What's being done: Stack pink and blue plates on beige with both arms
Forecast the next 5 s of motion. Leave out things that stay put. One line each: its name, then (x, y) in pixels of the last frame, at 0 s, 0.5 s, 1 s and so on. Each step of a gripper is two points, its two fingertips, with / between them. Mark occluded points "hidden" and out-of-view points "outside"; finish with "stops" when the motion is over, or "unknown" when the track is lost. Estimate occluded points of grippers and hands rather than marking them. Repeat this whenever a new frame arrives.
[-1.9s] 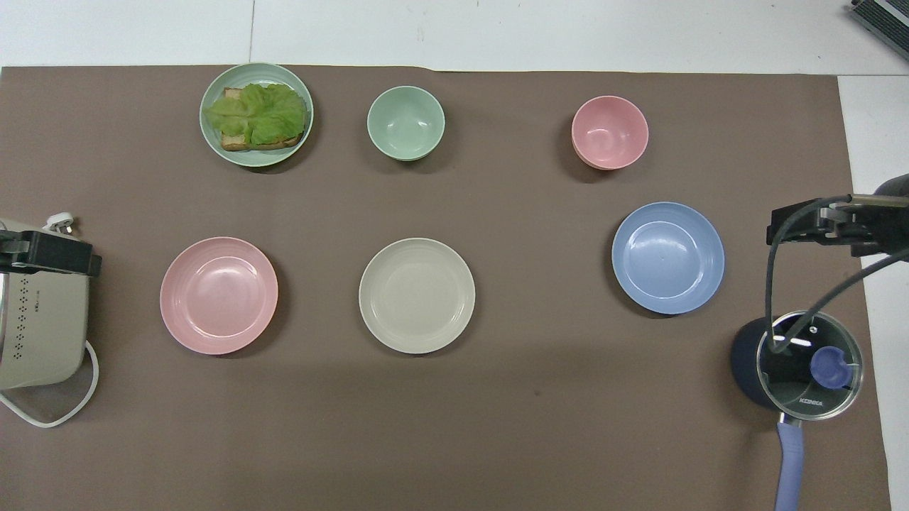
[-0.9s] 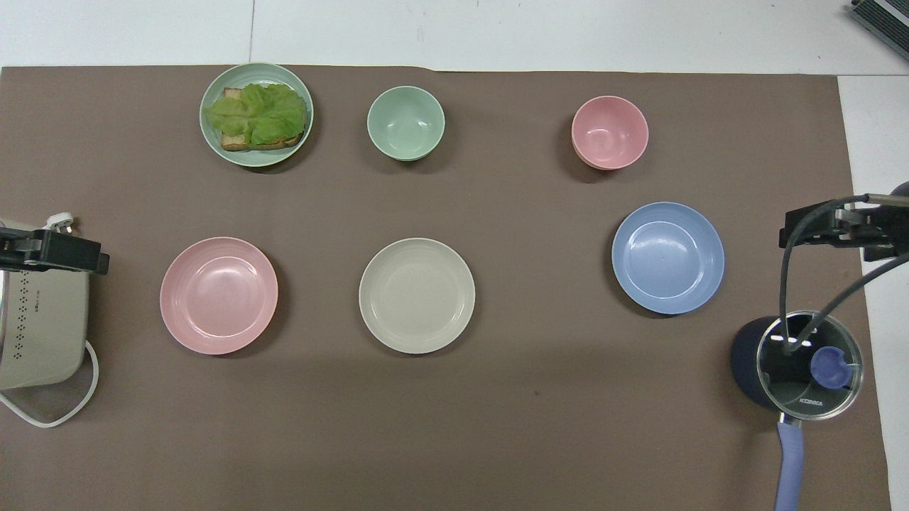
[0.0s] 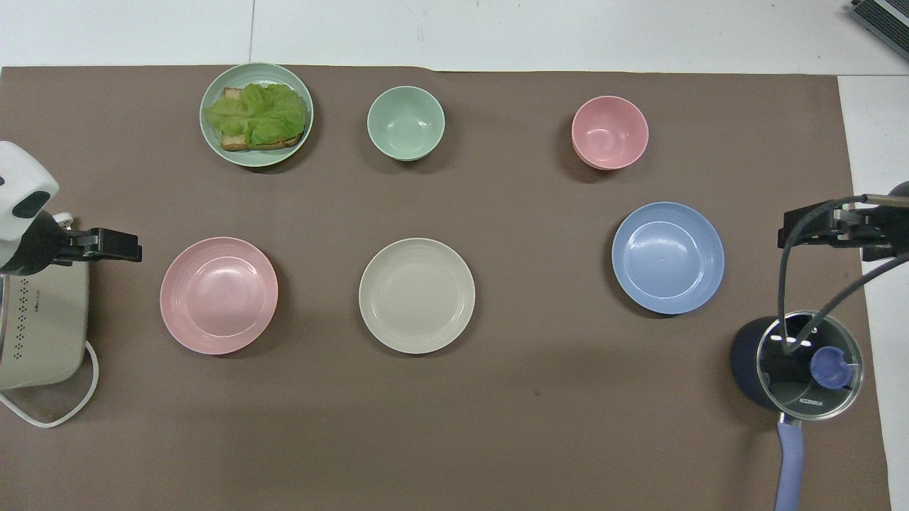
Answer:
pink plate: (219, 295) (219, 295) (219, 295) (219, 295) (222, 294) (222, 286) (283, 264) (387, 285) (418, 299) (418, 301) (408, 297)
robot's left gripper: (149, 256)/(88, 261) (181, 278)/(127, 283) (186, 283)/(134, 286) (187, 290)/(147, 292) (170, 288)/(166, 288) (146, 267)/(143, 267) (202, 259)/(199, 259) (350, 284)/(347, 285) (362, 301)/(359, 301) (361, 301)/(358, 301) (353, 296)/(350, 296)

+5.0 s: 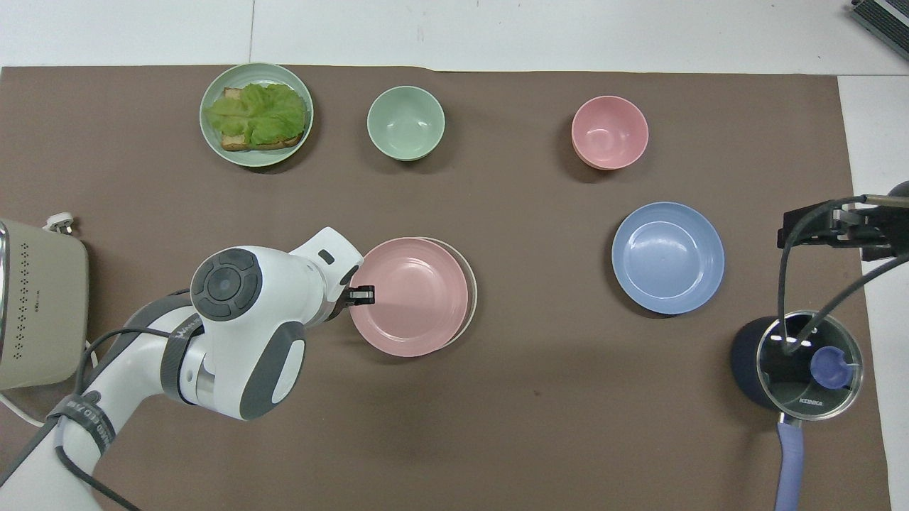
robot's left gripper: (353, 296)/(350, 296) (352, 293)/(349, 293) (355, 293)/(348, 294) (364, 277)/(319, 282) (282, 246)/(225, 253) (173, 248)/(107, 247) (116, 241)/(37, 239) (98, 252)/(14, 251) (94, 258)/(7, 255) stops
robot's right gripper: (864, 251)/(784, 239) (864, 251)/(784, 239) (864, 251)/(784, 239) (864, 251)/(784, 239) (863, 251)/(783, 239) (869, 237)/(790, 224) (859, 223)/(785, 210) (788, 230)/(729, 223) (750, 240)/(709, 235) (726, 259)/(694, 256) (717, 261)/(704, 260)

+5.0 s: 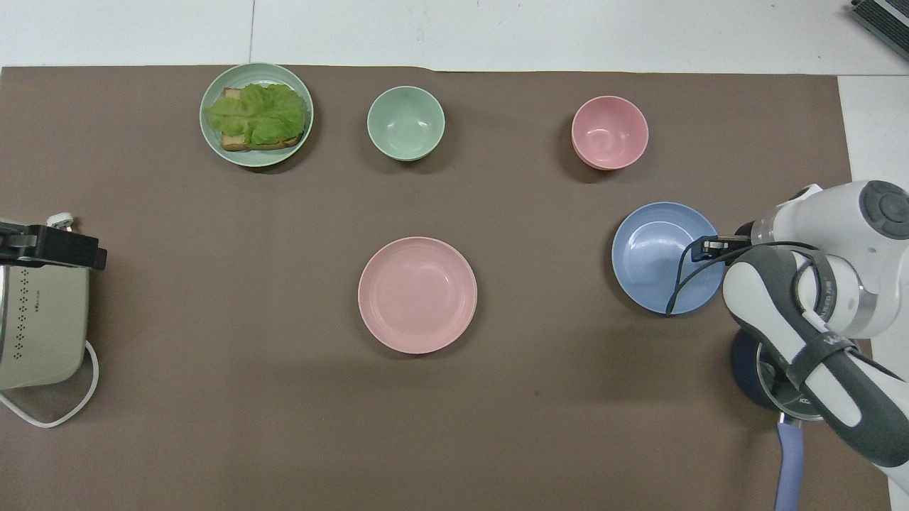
blue plate: (668, 257) (670, 256) (661, 244) (526, 250) (462, 256) (414, 280) (418, 296) stops
robot's right gripper: (717, 261)/(706, 260) (726, 254)/(724, 254) (662, 241)/(660, 242) (556, 255)/(553, 255) (489, 269)/(487, 269) (473, 302)/(471, 301) (476, 306)/(474, 305) (488, 299)/(463, 292) (616, 251)/(564, 230) (796, 267)/(724, 245) (887, 256)/(799, 239)

